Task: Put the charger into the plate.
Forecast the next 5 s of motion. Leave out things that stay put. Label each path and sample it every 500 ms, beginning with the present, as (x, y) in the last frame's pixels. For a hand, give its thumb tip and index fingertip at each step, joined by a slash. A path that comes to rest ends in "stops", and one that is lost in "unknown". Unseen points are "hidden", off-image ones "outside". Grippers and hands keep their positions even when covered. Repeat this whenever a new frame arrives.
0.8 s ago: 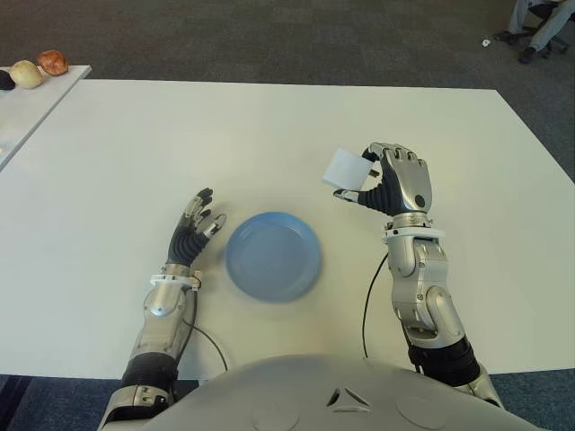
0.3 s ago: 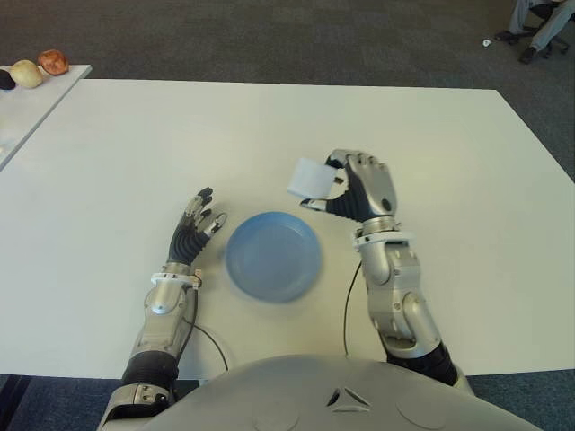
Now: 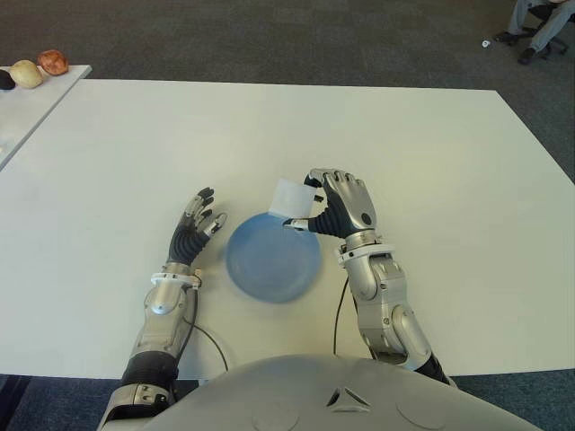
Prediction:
white charger: (293, 200) (283, 222) (281, 228) (280, 232) (277, 246) (274, 256) stops
right robot hand: (284, 224)/(305, 183) (278, 243)/(294, 202) (276, 250)/(292, 209) (274, 255)/(290, 213) (264, 253)/(281, 205) (259, 248)/(276, 198) (262, 242)/(278, 194) (276, 231)/(296, 187) (311, 205)/(336, 173) (330, 193)/(356, 166) (326, 195)/(347, 169)

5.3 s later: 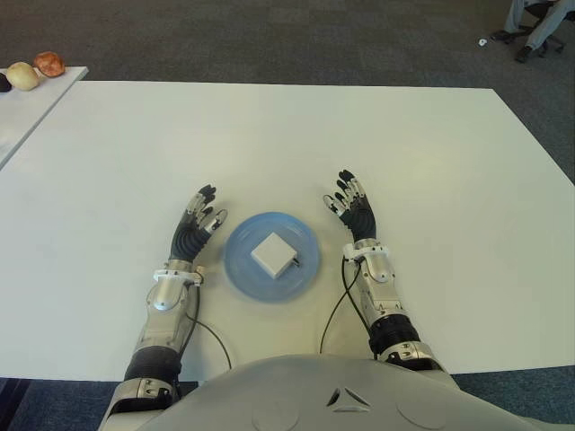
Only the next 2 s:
left robot hand: (225, 211)/(211, 186) (224, 209)/(209, 185) (223, 207)/(207, 183) (222, 203)/(204, 180) (220, 200)/(201, 180)

